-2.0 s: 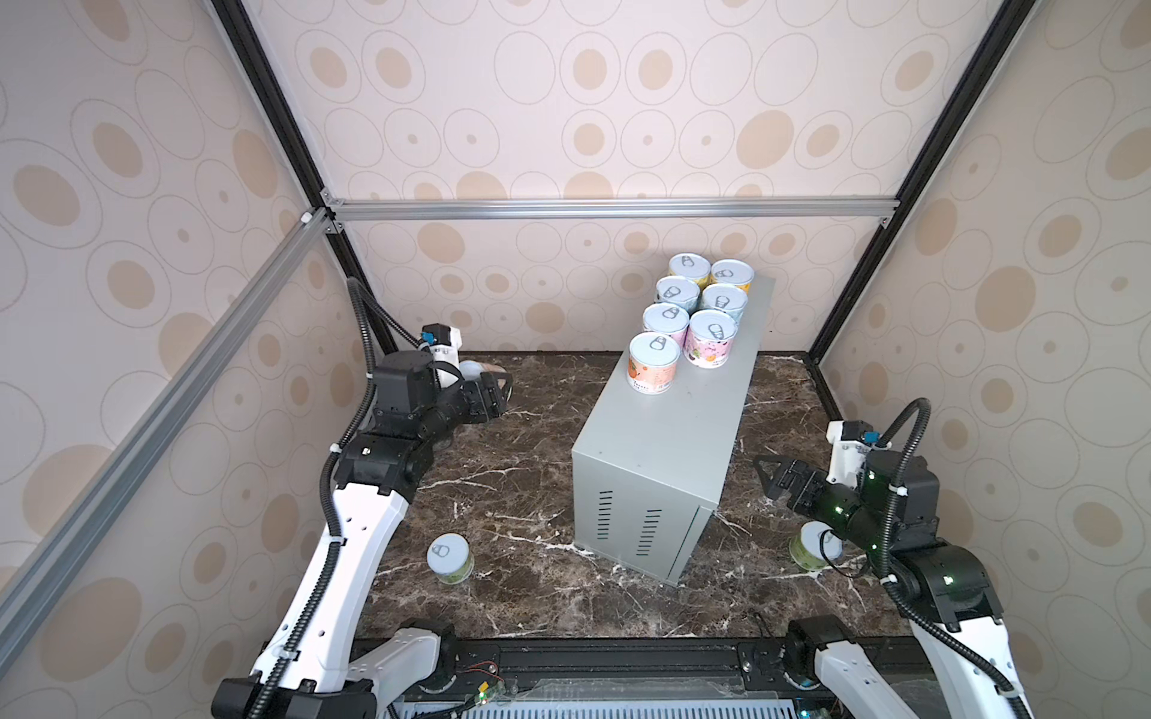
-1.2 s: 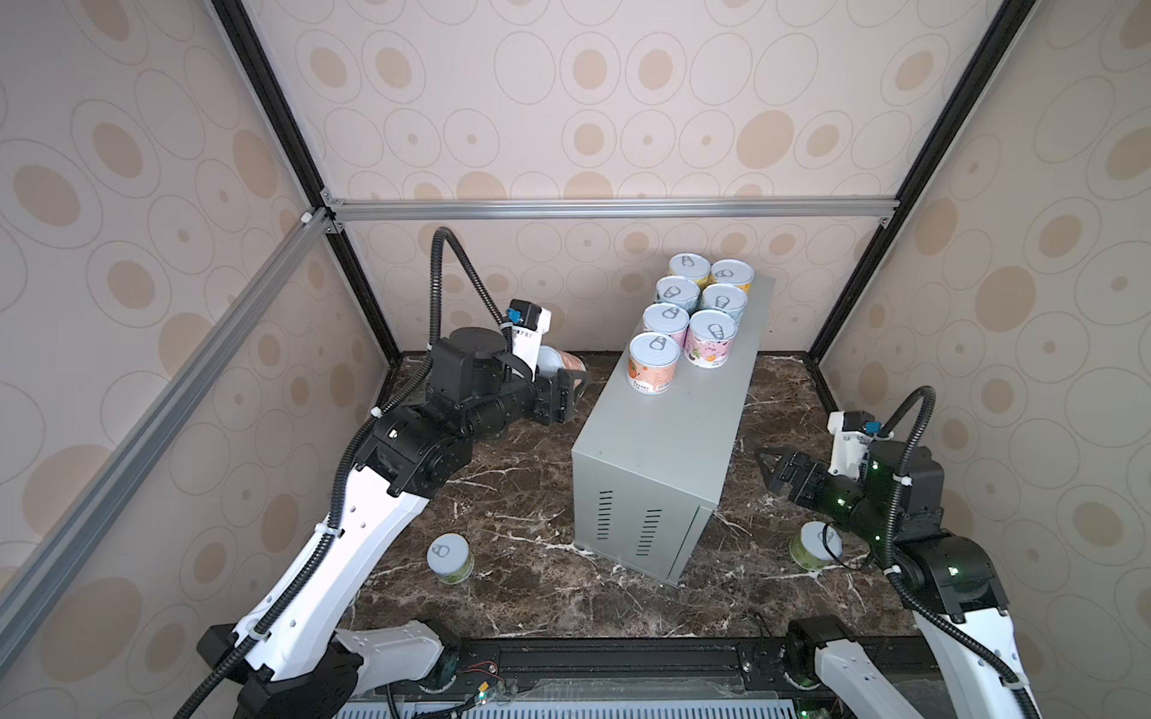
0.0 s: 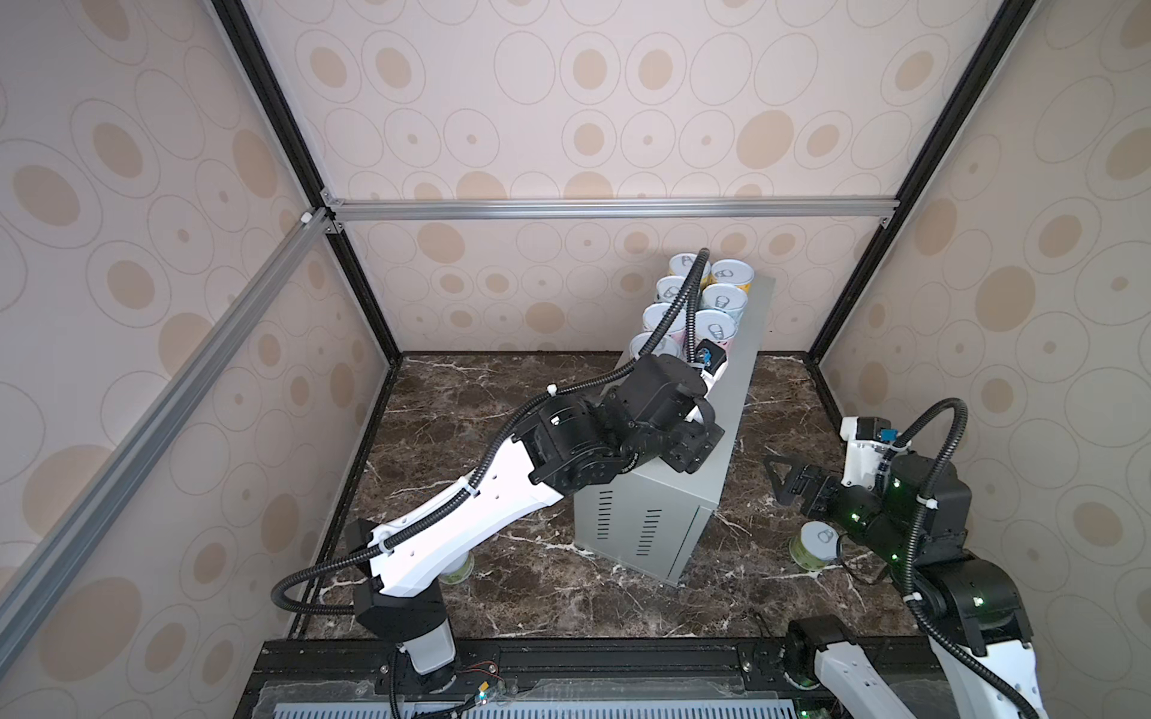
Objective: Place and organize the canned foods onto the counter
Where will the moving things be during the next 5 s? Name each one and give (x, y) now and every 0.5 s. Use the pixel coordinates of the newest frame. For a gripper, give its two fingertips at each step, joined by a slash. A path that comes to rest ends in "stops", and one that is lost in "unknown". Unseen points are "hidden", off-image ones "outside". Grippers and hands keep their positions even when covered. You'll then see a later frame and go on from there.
orange-labelled can: (691, 417) (717, 412) (720, 411) (716, 413) (709, 415) (709, 415) (709, 415) (708, 405) (707, 389) (705, 376) (703, 370)
robot's left gripper: (672, 398)/(713, 429) (697, 394)/(737, 425) (692, 388)/(737, 422) (689, 375)/(744, 414) (643, 348)/(707, 385) (549, 390)/(612, 417) (492, 420)/(555, 435) (480, 436)/(541, 446) (485, 446)/(540, 453) stops
robot's right gripper: (766, 458)/(811, 468) (774, 466)/(822, 474) (771, 472)/(820, 477) (770, 473)/(819, 476) (768, 461)/(815, 460) (758, 455)/(799, 444) (734, 450)/(770, 434) (705, 433)/(743, 419) (702, 411)/(737, 403) (697, 400)/(727, 394) (694, 393)/(724, 389)

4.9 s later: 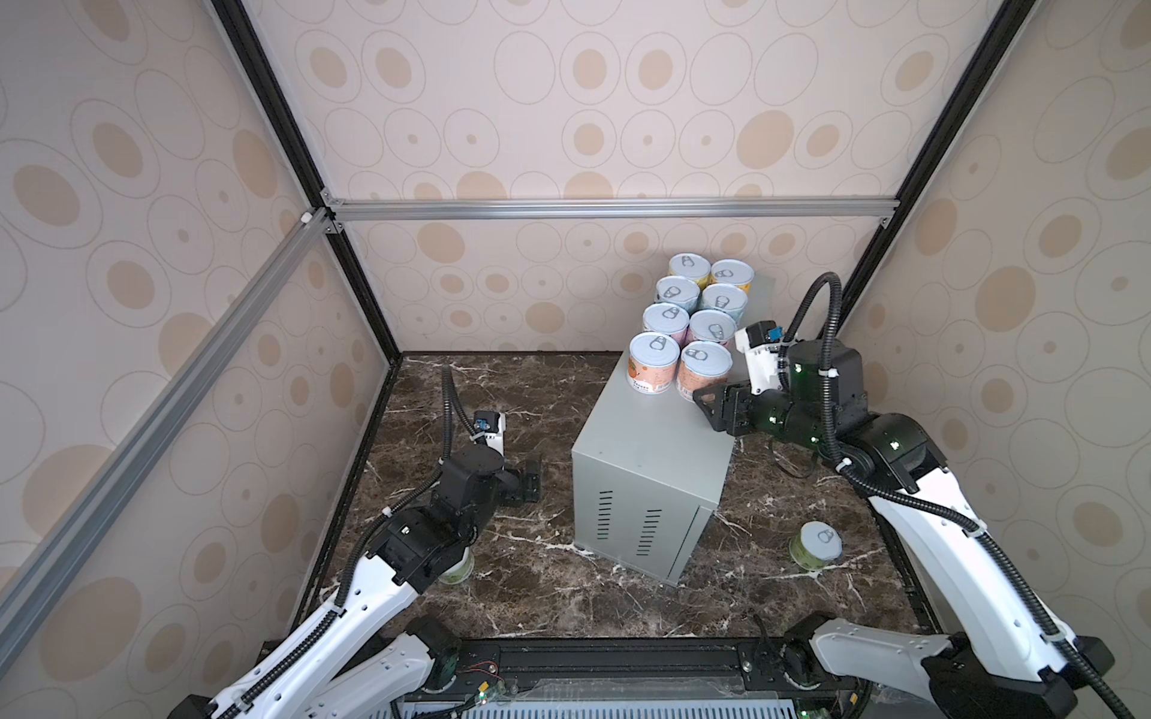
robot's right gripper: (695, 395)/(725, 390) (692, 392)/(729, 387) (717, 395)/(759, 387) (762, 425)/(811, 423) (768, 476)/(824, 487) (794, 509)/(845, 545) (795, 512)/(839, 552) (797, 513)/(837, 553) (801, 496)/(840, 535) (795, 502)/(835, 541) (822, 502)/(864, 546)

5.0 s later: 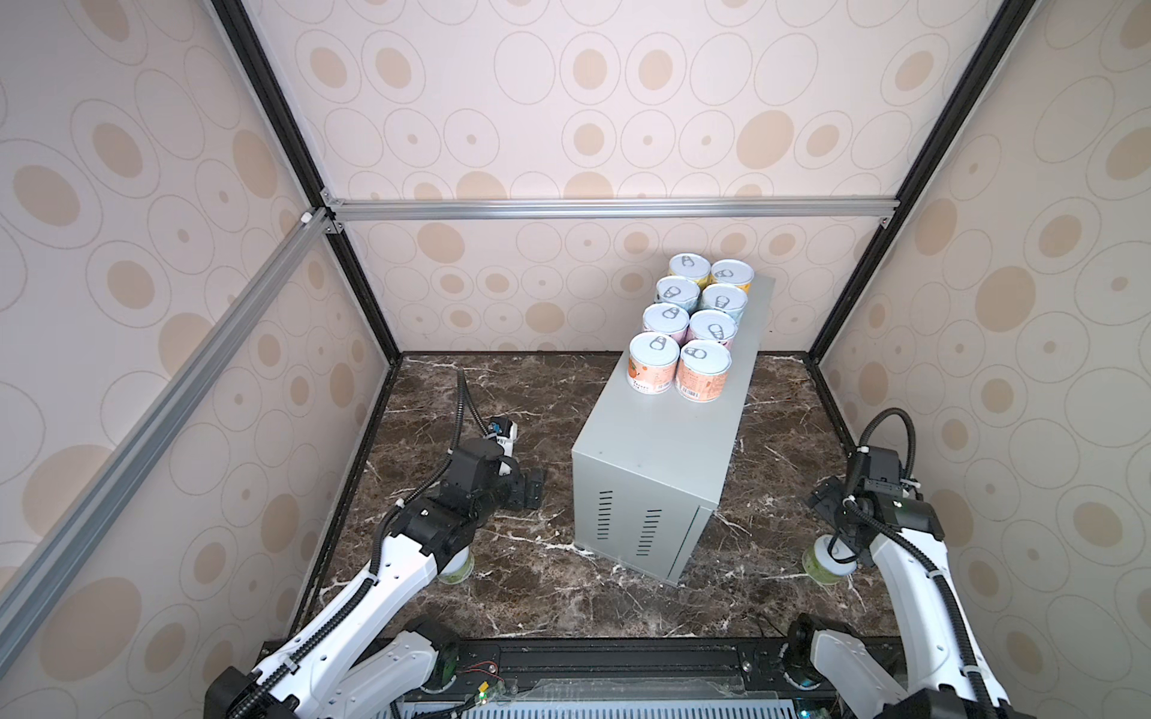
green-labelled can: (829, 559) (829, 559) (827, 559) (813, 541) (796, 523) (790, 514) (785, 501) (783, 487) (784, 472) (786, 457) (778, 438)
robot's right gripper: (822, 502)/(864, 546) (826, 525)/(865, 572) (811, 531)/(848, 576) (786, 527)/(827, 564) (764, 509)/(808, 536) (769, 512)/(803, 530) (764, 503)/(799, 520) (758, 483)/(795, 497) (755, 467)/(793, 477) (762, 458)/(801, 463) (760, 445)/(801, 441)

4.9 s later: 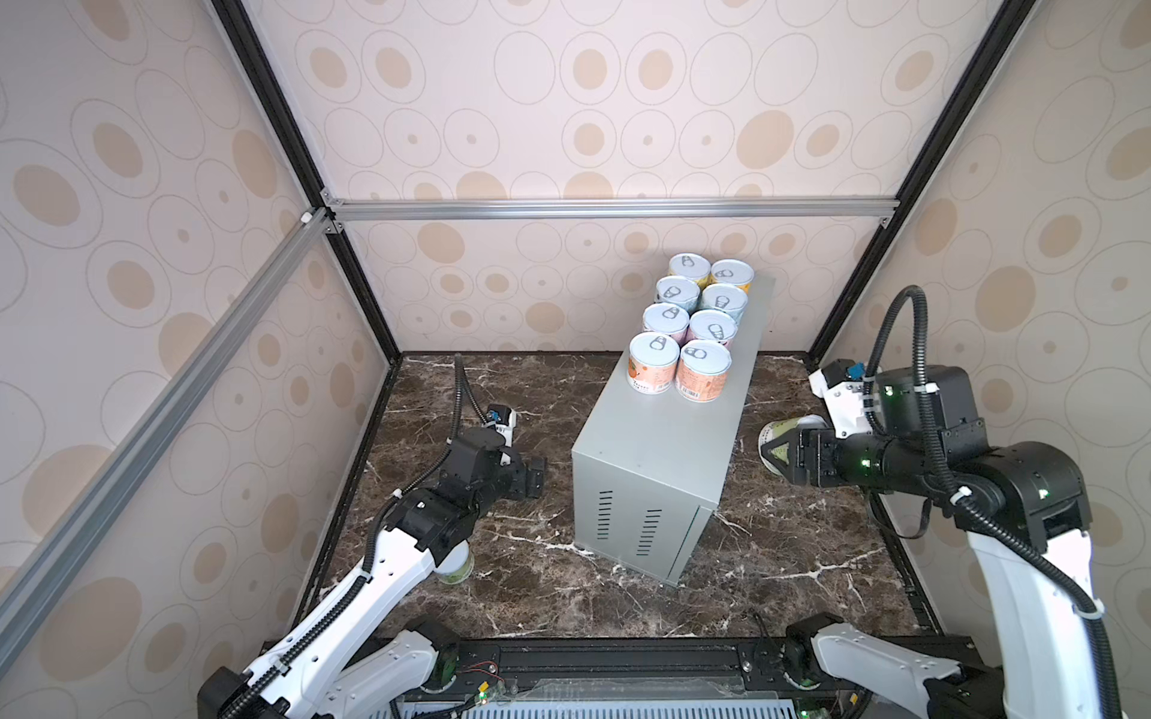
green-labelled can: (791, 446) (725, 408) (662, 412) (657, 412) (650, 412) (647, 414) (647, 415) (647, 415) (646, 412) (644, 404) (642, 401)
robot's right gripper: (765, 450)/(805, 449) (701, 425)/(741, 410) (641, 433)/(681, 409) (640, 430)/(681, 406) (632, 433)/(672, 409) (620, 440)/(666, 410) (621, 430)/(674, 397) (674, 438)/(712, 416) (649, 445)/(678, 430) (645, 424)/(671, 415) (646, 419)/(671, 411)

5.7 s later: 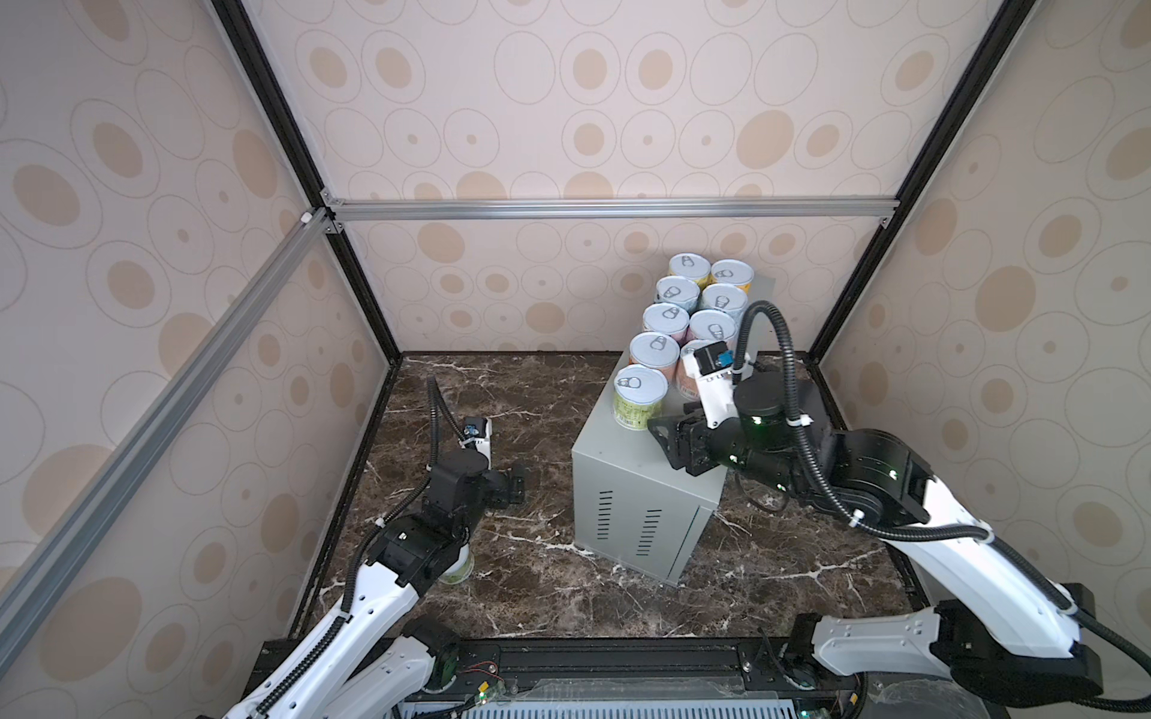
green-labelled can: (451, 559) (451, 559) (451, 559) (451, 559) (451, 559) (451, 559) (453, 558) (457, 555) (461, 550) (468, 547) (474, 546)
robot's left gripper: (469, 456)/(521, 461) (455, 456)/(508, 450) (445, 461)/(496, 449) (420, 481)/(470, 460) (416, 530)/(460, 499) (425, 562)/(465, 526) (433, 568)/(469, 533) (437, 559)/(465, 533) (439, 552)/(477, 526) (449, 553)/(492, 528) (457, 552)/(489, 534)
robot's right gripper: (651, 423)/(687, 409) (756, 426)/(801, 419) (774, 439)/(822, 447) (764, 460)/(804, 481) (741, 469)/(777, 492) (732, 467)/(768, 490) stops

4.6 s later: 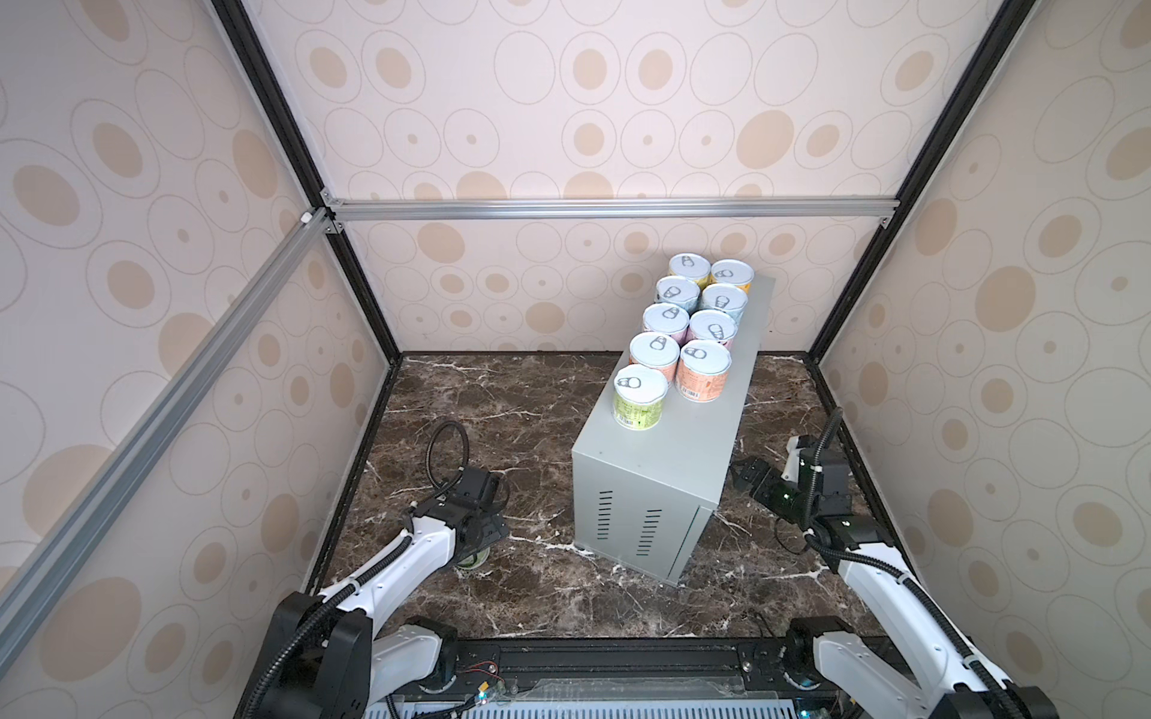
green-labelled can: (469, 546) (475, 546) (477, 512) (480, 477) (490, 451) (515, 436) (545, 425) (590, 431) (643, 448) (680, 455) (701, 451)
robot's left gripper: (451, 553)/(493, 529) (458, 552)/(491, 534) (472, 516)/(506, 504) (467, 476)/(505, 473) (474, 444)/(514, 449) (497, 430)/(537, 440) (527, 416)/(567, 433) (575, 420)/(614, 447) (622, 422)/(661, 457) (662, 426)/(701, 464) (674, 421)/(716, 460)
robot's right gripper: (732, 465)/(767, 488) (732, 465)/(767, 488) (728, 466)/(763, 488) (728, 458)/(763, 477) (731, 451)/(772, 467) (737, 451)/(780, 466) (737, 451)/(780, 464) (738, 450)/(781, 462) (741, 450)/(784, 461) (742, 457)/(785, 467) (742, 464)/(785, 473)

